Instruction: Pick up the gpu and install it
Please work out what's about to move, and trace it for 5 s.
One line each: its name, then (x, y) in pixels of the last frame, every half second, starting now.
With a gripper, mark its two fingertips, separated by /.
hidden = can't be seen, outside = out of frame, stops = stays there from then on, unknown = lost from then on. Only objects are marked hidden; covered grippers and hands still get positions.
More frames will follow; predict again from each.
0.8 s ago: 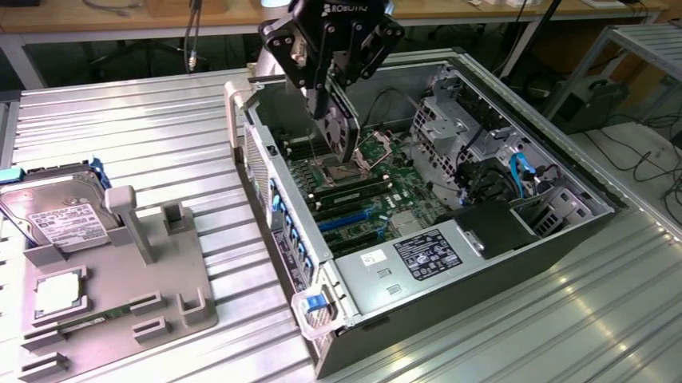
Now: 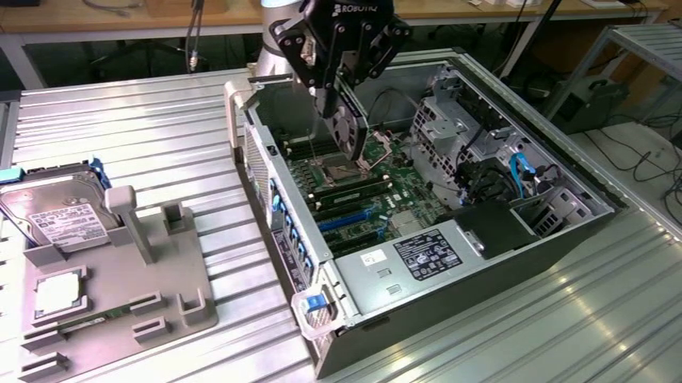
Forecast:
graphics card with fan: (342, 115) (344, 115) (346, 114) (349, 114) (351, 114) (353, 114) (356, 113) (359, 113) (362, 112) stops
gripper: (341, 110)/(326, 112) (343, 109)/(328, 112) (345, 109)/(330, 112) (347, 109)/(333, 111) (349, 108)/(335, 111) (352, 108)/(338, 111) (355, 108)/(341, 110) (357, 107)/(343, 110) (360, 107)/(345, 110) stops

